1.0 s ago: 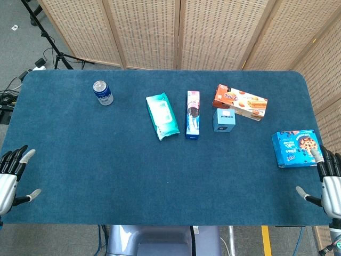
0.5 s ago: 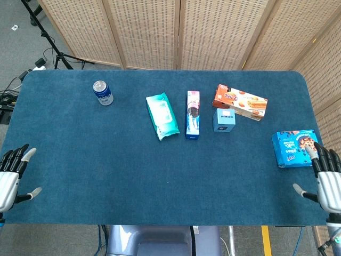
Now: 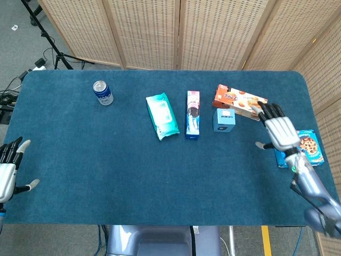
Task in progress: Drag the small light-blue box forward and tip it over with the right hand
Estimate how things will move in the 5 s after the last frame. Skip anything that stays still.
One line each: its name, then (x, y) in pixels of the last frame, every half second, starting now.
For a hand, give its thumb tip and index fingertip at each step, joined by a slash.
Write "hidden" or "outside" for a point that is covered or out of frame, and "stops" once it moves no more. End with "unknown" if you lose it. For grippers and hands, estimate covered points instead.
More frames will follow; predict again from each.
small light-blue box: (224, 121) (224, 121) (224, 121) (222, 121) (217, 139) (220, 159) (223, 165) (223, 166) (221, 169) (220, 178) (218, 169)
right robot hand: (256, 143)/(252, 107) (232, 131)/(225, 95) (228, 133)/(222, 103) (224, 131)/(220, 106) (220, 150)/(212, 125) (224, 169)/(214, 146) (230, 177)/(214, 147) (234, 179)/(218, 147) (229, 180)/(217, 154) (227, 185)/(217, 162) (227, 180)/(215, 151)

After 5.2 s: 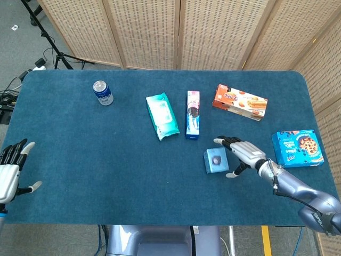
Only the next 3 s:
small light-blue box: (216, 161) (216, 159) (215, 160) (215, 166) (220, 178) (225, 181) (225, 175)
right robot hand: (226, 175)/(214, 140) (225, 175)/(211, 141) (222, 174)/(207, 145) (221, 175)/(209, 150) (225, 185)/(215, 161) (228, 184)/(220, 160) (229, 175)/(221, 150)

